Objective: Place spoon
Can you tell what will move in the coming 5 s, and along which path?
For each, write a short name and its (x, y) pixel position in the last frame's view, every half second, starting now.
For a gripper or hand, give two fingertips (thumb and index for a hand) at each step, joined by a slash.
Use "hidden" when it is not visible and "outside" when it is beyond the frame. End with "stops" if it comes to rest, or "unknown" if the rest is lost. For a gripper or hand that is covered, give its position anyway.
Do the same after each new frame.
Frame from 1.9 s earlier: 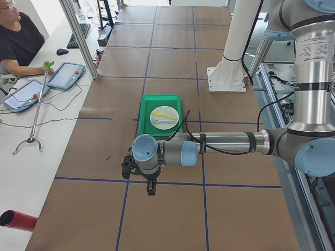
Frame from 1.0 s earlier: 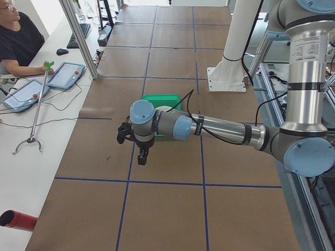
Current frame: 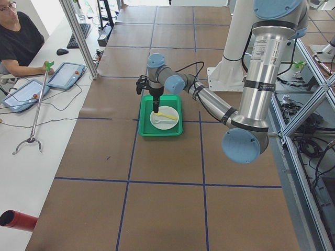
yellow plastic spoon: (165, 115) (165, 115) (165, 115) (165, 115) (165, 115) (165, 115) (165, 113) (165, 110) (163, 104) (161, 99) (161, 98)
reacher tool with green handle: (38, 108) (38, 108) (38, 108) (38, 108) (38, 107) (37, 104) (37, 103) (38, 101) stops
human hand on the left: (51, 68)/(53, 72) (51, 68)/(53, 72) (51, 68)/(53, 72) (51, 68)/(53, 72) (50, 68)/(52, 72) (47, 66)/(50, 70) (45, 66)/(48, 69) (44, 66)/(46, 70) (43, 66)/(45, 69) stops
robot's left gripper: (156, 113)/(157, 101) (161, 113)/(161, 102) (163, 117)/(164, 107) (166, 118)/(166, 110) (166, 118)/(167, 111) (166, 118)/(166, 112) (166, 117)/(166, 115) (166, 113)/(166, 111) (166, 106)/(166, 104) (161, 100)/(161, 98) (163, 100)/(163, 98)

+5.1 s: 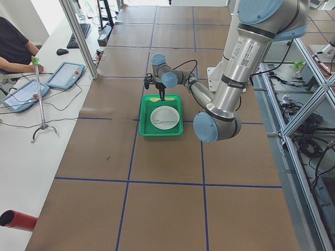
reacher tool with green handle: (40, 99) (50, 96) (54, 94) (57, 93) (58, 93) stops
robot's left gripper: (163, 101)/(163, 99) (166, 103)/(166, 101) (164, 99)/(164, 90) (145, 94)/(146, 83) (134, 116)/(140, 105) (135, 157)/(144, 143) (146, 180)/(152, 162) (147, 183)/(150, 165) (151, 187)/(150, 168) stops

